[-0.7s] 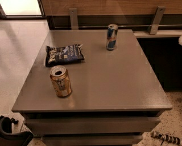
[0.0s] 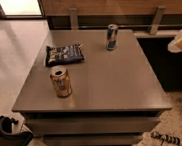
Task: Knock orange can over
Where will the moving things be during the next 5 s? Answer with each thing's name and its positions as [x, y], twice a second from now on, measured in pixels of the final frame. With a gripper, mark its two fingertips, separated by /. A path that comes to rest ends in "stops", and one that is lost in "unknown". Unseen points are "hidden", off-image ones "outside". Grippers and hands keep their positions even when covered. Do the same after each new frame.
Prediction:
robot gripper: [169, 49]/[181, 0] [148, 73]/[160, 19] [127, 88]/[136, 35] [111, 88]/[122, 36] [105, 88]/[117, 37] [101, 89]/[113, 41] [94, 91]/[105, 46] [87, 93]/[98, 51] [81, 96]/[91, 55] [74, 99]/[83, 59] [67, 101]/[76, 61]

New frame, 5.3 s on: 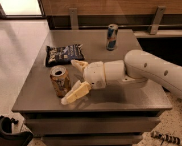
orange can: [61, 81] [61, 82] [60, 83] [59, 82] [61, 79] [64, 73] [66, 69] [66, 72] [67, 78] [64, 80] [62, 81]
robot gripper: [63, 102]/[72, 62] [56, 98]/[64, 66] [54, 89]/[59, 71] [53, 88]/[59, 71] [55, 84]/[60, 68] [58, 79]/[62, 62] [59, 76]/[63, 60] [59, 80]/[63, 64] [59, 85]/[63, 70] [58, 88]/[62, 73] [56, 90]/[60, 75]

